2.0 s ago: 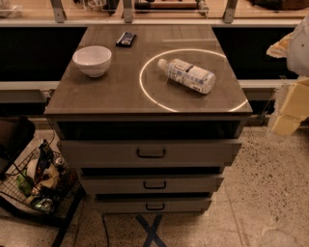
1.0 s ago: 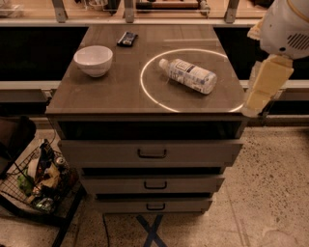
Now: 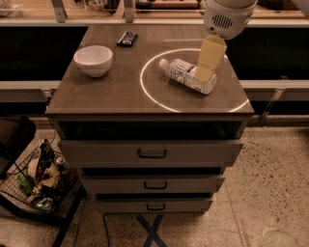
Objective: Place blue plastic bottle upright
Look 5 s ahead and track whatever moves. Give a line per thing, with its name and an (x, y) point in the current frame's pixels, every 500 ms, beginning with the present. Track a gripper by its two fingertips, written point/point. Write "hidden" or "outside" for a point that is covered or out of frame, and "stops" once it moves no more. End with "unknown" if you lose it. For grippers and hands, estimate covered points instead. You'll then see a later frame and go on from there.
robot gripper with yellow fingers: (199, 87)/(215, 28) (186, 80)/(203, 27) (176, 76)/(198, 29) (172, 75)/(202, 35) (170, 80)/(203, 44) (169, 86)/(202, 52) (168, 91)/(199, 60) (165, 87)/(194, 58) (168, 85)/(189, 63) (172, 83)/(184, 67) (171, 80)/(183, 64)

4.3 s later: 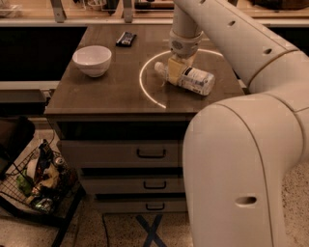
clear plastic bottle with blue label: (186, 79) (185, 76) (185, 72) (185, 65) (190, 48) (194, 35) (193, 29) (189, 26) (186, 30) (186, 37) (187, 43)
robot gripper with yellow fingers: (172, 84)/(185, 68) (171, 81)/(184, 65) (171, 78)/(182, 62) (171, 70)/(182, 54) (174, 55)/(182, 38) (177, 41)/(182, 26) (178, 34)/(182, 19) (178, 28)/(182, 14) (179, 34)/(182, 18) (179, 40)/(182, 25) (180, 47)/(183, 33)

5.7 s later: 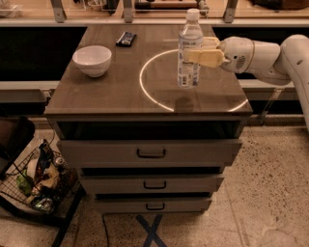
clear plastic bottle with blue label: (190, 51) (188, 56) (188, 59) (188, 60) (188, 60) (187, 59) (187, 59) (187, 59) (187, 59) (188, 60) (191, 60)
robot gripper with yellow fingers: (183, 55)/(186, 42) (181, 60)/(185, 47) (180, 63)/(184, 51) (181, 65)/(184, 51) (181, 65)/(184, 51) (179, 64)/(183, 51) (179, 65)/(183, 51) (179, 65)/(183, 51) (179, 65)/(183, 52) (180, 66)/(184, 52) (183, 68)/(187, 55)

